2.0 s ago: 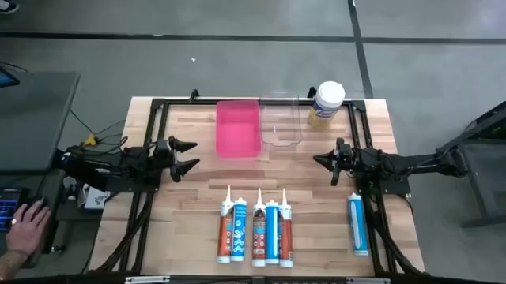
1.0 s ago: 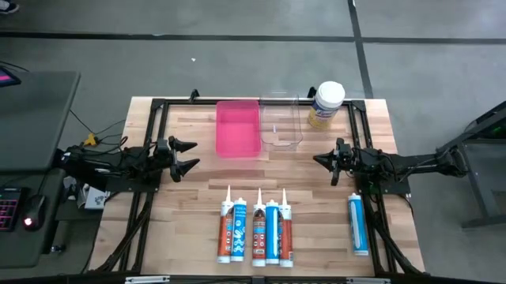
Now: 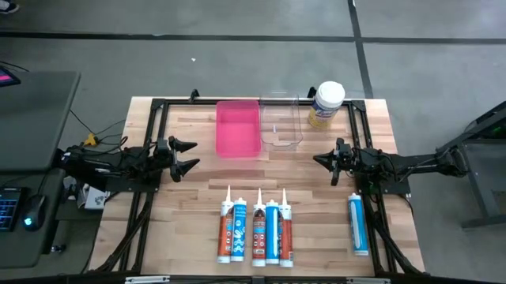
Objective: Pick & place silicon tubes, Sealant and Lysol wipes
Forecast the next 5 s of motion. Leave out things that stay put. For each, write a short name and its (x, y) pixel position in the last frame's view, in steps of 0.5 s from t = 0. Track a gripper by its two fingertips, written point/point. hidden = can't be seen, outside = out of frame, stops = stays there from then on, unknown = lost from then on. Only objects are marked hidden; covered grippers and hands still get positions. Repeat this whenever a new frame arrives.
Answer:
robot's right gripper: (313, 158)/(313, 157) (313, 158)/(313, 157) (313, 158)/(313, 157) (313, 158)/(313, 157) (312, 162)/(312, 162) (325, 155)/(325, 155) (332, 159)/(332, 159) (330, 184)/(331, 184) (344, 202)/(345, 202) (359, 197)/(359, 197) (364, 196)/(364, 196)

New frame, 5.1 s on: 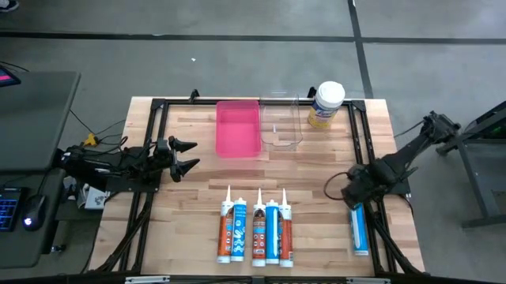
blue silicone tube: (358, 225) (358, 225) (358, 225) (358, 225) (358, 225) (358, 225) (358, 225) (357, 225) (344, 220) (320, 199) (297, 170)
robot's right gripper: (367, 197)/(367, 197) (363, 210)/(363, 209) (363, 211)/(365, 209) (356, 214)/(369, 209) (351, 216)/(367, 213) (349, 217)/(364, 215) (348, 217)/(362, 216) (348, 216)/(359, 215) (334, 211)/(344, 210) (312, 199)/(322, 198) (284, 160)/(293, 157)

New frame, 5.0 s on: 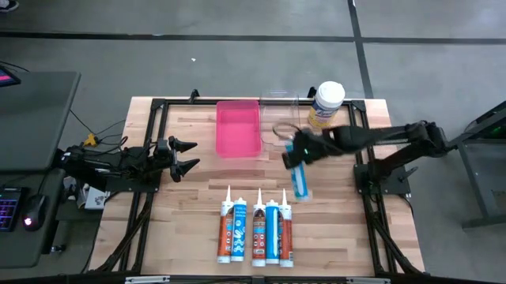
blue silicone tube: (297, 170) (258, 132) (241, 119) (244, 123) (234, 128) (224, 129) stops
robot's right gripper: (284, 160)/(293, 157) (243, 125)/(250, 121) (232, 112)/(240, 112) (240, 114)/(248, 114) (237, 115)/(249, 115) (241, 125)/(253, 120) (267, 168)/(283, 162) (275, 205)/(290, 199) (264, 216)/(280, 215) (263, 223)/(279, 222) (265, 222)/(282, 221)

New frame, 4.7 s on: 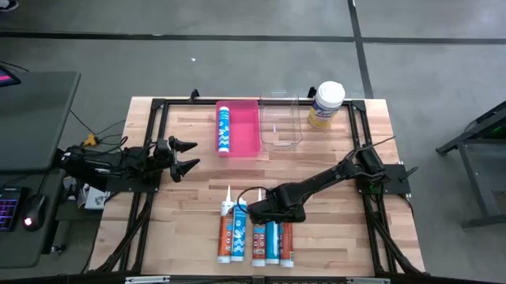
blue silicone tube: (272, 233) (272, 233) (273, 233) (274, 233) (275, 233) (277, 231) (278, 212) (271, 186) (253, 158) (235, 130) (238, 120)
orange sealant tube with nozzle: (259, 230) (259, 230) (256, 230) (253, 230) (254, 230) (255, 230) (257, 230) (261, 230) (267, 230) (273, 230) (279, 230)
orange sealant tube with nozzle: (286, 231) (288, 231) (295, 232) (300, 233) (301, 233) (303, 234) (306, 234) (310, 234) stops
robot's right gripper: (266, 222)/(282, 222) (266, 222)/(282, 221) (266, 224)/(281, 223) (267, 223)/(282, 222) (269, 224)/(280, 224) (270, 222)/(281, 220) (271, 208)/(282, 206) (258, 170)/(267, 167) (233, 132)/(242, 131) (222, 115)/(231, 115) (233, 110)/(241, 110)

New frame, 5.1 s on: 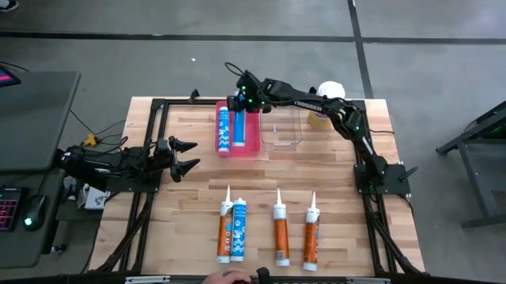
blue silicone tube: (240, 119) (240, 124) (244, 128) (248, 129) stops
blue silicone tube: (239, 230) (239, 230) (239, 230) (239, 230) (239, 230) (239, 230) (239, 230) (247, 231) (252, 232) (253, 232) (255, 222)
orange sealant tube with nozzle: (281, 230) (288, 230) (294, 230) stops
robot's right gripper: (233, 110)/(241, 110) (230, 115)/(239, 115) (227, 116)/(238, 116) (230, 130)/(243, 127) (246, 175)/(260, 170) (245, 207)/(259, 203) (234, 222)/(248, 220) (242, 224)/(256, 223) (247, 226)/(259, 225) (247, 226)/(258, 224) (250, 220)/(260, 216)

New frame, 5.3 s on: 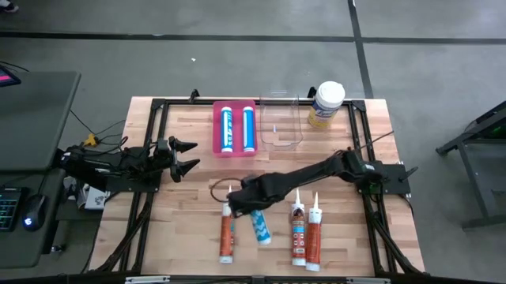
blue silicone tube: (256, 214) (248, 181) (240, 147) (234, 121) (234, 120) (237, 123) (236, 127) stops
robot's right gripper: (247, 206)/(257, 202) (241, 175)/(250, 170) (223, 140)/(231, 135) (223, 115)/(232, 113) (227, 112)/(236, 112) (231, 114)/(239, 113) (229, 114)/(241, 113) (228, 124)/(240, 121) (274, 148)/(289, 141) (304, 185)/(319, 181) (318, 212)/(333, 210)

